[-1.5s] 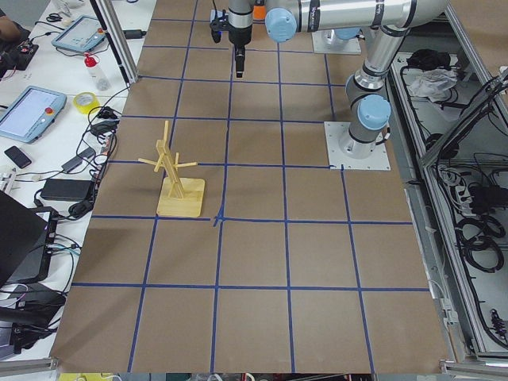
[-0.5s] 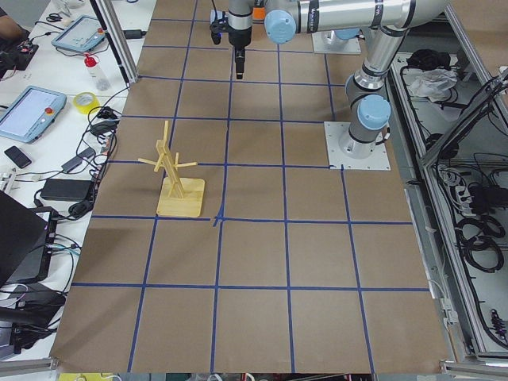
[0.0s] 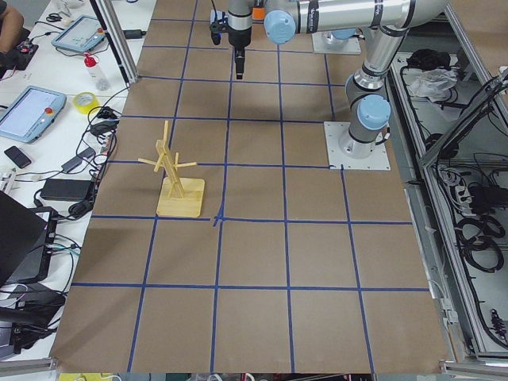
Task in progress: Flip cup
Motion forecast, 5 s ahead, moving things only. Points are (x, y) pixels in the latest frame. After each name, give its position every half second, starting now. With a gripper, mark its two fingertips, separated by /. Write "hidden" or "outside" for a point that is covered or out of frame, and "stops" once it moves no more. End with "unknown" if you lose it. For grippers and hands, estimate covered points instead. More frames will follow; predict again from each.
light blue cup: (220, 17) (220, 17) (220, 17) (220, 17) (220, 15) (219, 13) (220, 20) (222, 51) (224, 62) (226, 73) (228, 83)
robot's right gripper: outside (214, 5)/outside (212, 19)/(215, 9) (213, 23)/(216, 13) (213, 23)/(215, 14) (212, 16)/(213, 7) (213, 26)/(212, 18) (223, 57)/(215, 49) (234, 79)/(220, 74) (236, 89)/(221, 86) (236, 88)/(221, 86)

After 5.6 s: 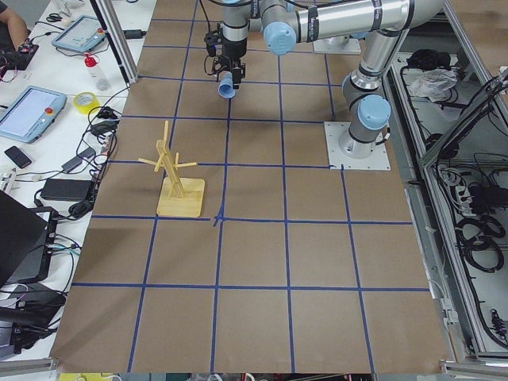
light blue cup: (227, 86) (227, 86) (228, 86) (228, 86) (228, 86) (228, 86) (228, 86) (225, 85) (222, 84) (213, 87) (203, 90)
robot's left gripper: (236, 89)/(233, 73) (236, 90)/(233, 74) (229, 88)/(227, 69) (216, 85)/(215, 66) (218, 86)/(217, 68) (223, 90)/(222, 71) (227, 89)/(226, 73) (228, 86)/(227, 78) (220, 80)/(220, 78) (214, 81)/(214, 80) (202, 82)/(202, 81)
robot's right gripper: (236, 86)/(218, 83) (237, 69)/(218, 65) (236, 29)/(217, 22) outside outside outside outside outside stops

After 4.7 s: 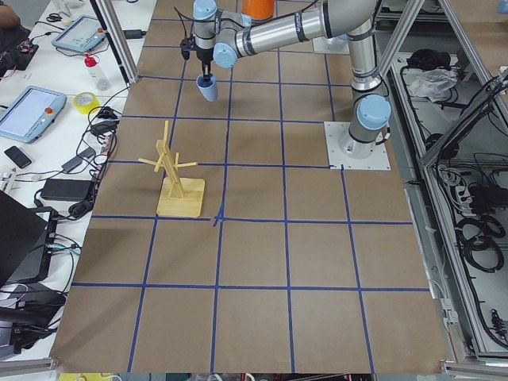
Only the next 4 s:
light blue cup: (208, 88) (198, 92) (194, 103) (194, 115) (196, 126) (198, 130) stops
robot's left gripper: (207, 81)/(207, 80) (197, 85)/(197, 84) (193, 98)/(193, 97) (192, 108)/(192, 107) (193, 120)/(193, 120) (195, 124)/(195, 123) (198, 121)/(197, 111) (206, 104)/(203, 89) (220, 84)/(217, 68)

